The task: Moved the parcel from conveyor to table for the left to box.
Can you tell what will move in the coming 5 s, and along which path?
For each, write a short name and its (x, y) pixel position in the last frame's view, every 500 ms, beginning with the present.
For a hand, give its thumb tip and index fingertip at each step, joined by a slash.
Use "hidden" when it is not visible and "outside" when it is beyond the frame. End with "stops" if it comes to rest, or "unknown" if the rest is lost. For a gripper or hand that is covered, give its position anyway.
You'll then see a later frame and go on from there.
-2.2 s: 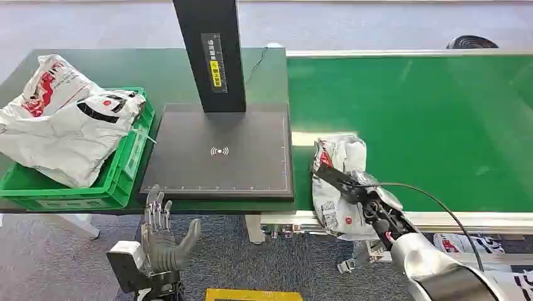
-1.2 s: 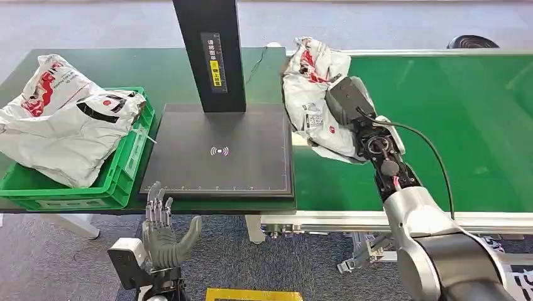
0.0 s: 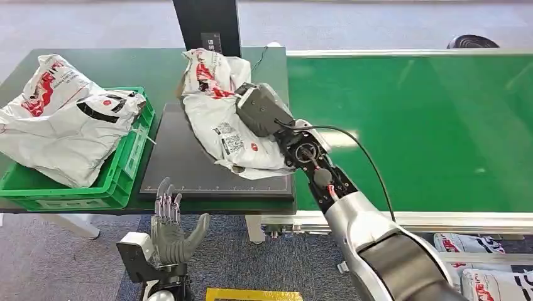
white parcel with red print: (232, 116) (221, 127) (227, 124) (235, 128) (240, 141) (243, 149) (241, 154) stops
left robot hand: (206, 215)/(179, 195) (208, 211)/(182, 190) (212, 209)/(186, 189) (215, 209)/(189, 189) (217, 207)/(192, 188) (219, 205)/(193, 187) (216, 205)/(189, 188) (211, 207)/(184, 191) (209, 210)/(182, 193) (205, 214)/(178, 197) (199, 216)/(171, 198)
right robot hand: (238, 106)/(252, 86) (224, 117)/(241, 96) (226, 114)/(243, 91) (228, 113)/(242, 85) (228, 117)/(238, 81) (226, 126)/(245, 80) (244, 79)/(276, 27) (257, 74)/(294, 14) (263, 88)/(300, 25) (260, 140)/(296, 81) (257, 204)/(293, 151)

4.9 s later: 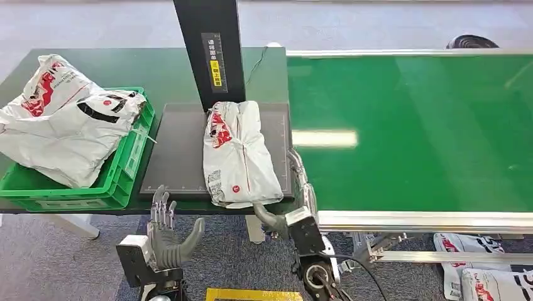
white parcel with red print: (240, 155) (240, 155) (240, 155) (240, 155) (240, 155) (240, 155) (240, 155) (239, 154) (233, 154) (225, 162) (212, 150)
left robot hand: (201, 219)/(174, 202) (192, 203)/(158, 182) (189, 180)/(156, 135) (184, 139)/(187, 95) (212, 123)/(219, 83) (217, 142)/(225, 103) (229, 169)/(234, 128) (224, 169)/(228, 134) (211, 169)/(210, 147) (206, 169)/(202, 150) (193, 151)/(186, 132)
right robot hand: (256, 204)/(291, 150) (263, 207)/(302, 155) (263, 213)/(301, 159) (264, 217)/(300, 161) (268, 216)/(308, 159) (265, 214)/(305, 157) (260, 211)/(298, 154) (259, 211)/(296, 154) (260, 209)/(296, 152) (262, 209)/(301, 153) (264, 209)/(303, 154)

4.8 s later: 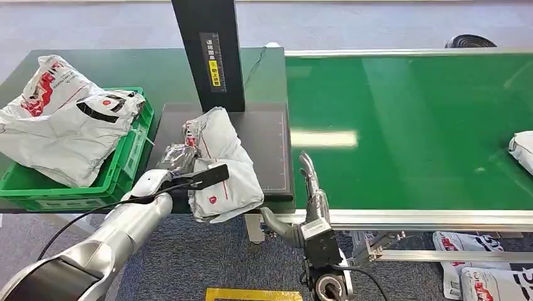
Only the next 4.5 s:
white parcel with red print: (220, 166) (201, 126) (182, 85) (173, 78) (135, 87) (80, 85) (45, 78) (45, 86) (59, 93) (71, 98)
plain white parcel: (524, 150) (522, 152) (521, 154) (519, 155) (518, 158) (516, 160) (514, 163) (513, 165) stops
left robot hand: (203, 169)/(197, 151) (177, 124)/(168, 103) (152, 80)/(138, 55) (139, 76)/(125, 52) (104, 86)/(89, 57) (44, 84)/(31, 56) (4, 76)/(0, 50) (8, 86)/(2, 58) (30, 86)/(11, 57) (47, 86)/(18, 56)
right robot hand: (264, 209)/(303, 154) (264, 209)/(304, 155) (265, 210)/(304, 155) (266, 214)/(306, 160) (276, 219)/(318, 166) (279, 222)/(321, 170) (281, 223)/(323, 171) (287, 224)/(329, 172) stops

